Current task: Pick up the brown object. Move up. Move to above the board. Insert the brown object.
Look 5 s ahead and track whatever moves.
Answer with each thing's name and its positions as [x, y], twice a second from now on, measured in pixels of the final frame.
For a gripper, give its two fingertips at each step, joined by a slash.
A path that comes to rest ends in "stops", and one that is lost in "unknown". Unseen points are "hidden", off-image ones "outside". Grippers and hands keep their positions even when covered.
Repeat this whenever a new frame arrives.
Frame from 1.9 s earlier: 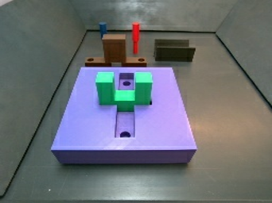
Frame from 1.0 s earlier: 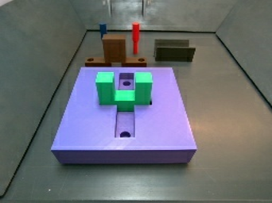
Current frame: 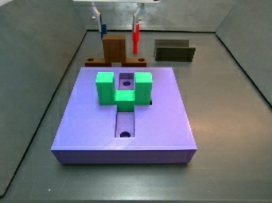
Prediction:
brown T-shaped block: [115, 56] [115, 56] [115, 56] [112, 55] [111, 55] [112, 54] [111, 50] [109, 43] [107, 18] hidden hidden
gripper: [133, 30]/[101, 30] [128, 36]/[97, 35] [126, 39]/[95, 38] [125, 46]/[96, 45] [118, 48]/[105, 48] [119, 48]/[106, 48] [118, 49]/[105, 49] [116, 40]/[102, 39] outside outside outside

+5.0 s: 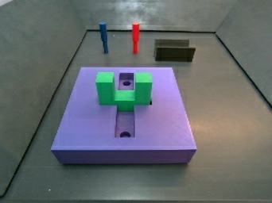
brown T-shaped block: hidden [147, 1] [142, 5] [138, 9] [134, 24] [130, 41] [130, 57] [130, 73] [131, 82] [120, 89] [119, 94]
gripper: outside outside outside outside outside [129, 20]/[126, 12] [125, 37]/[125, 27] [129, 55]/[128, 45] [132, 65]/[131, 55] [119, 70]/[120, 59] [129, 78]/[130, 67]

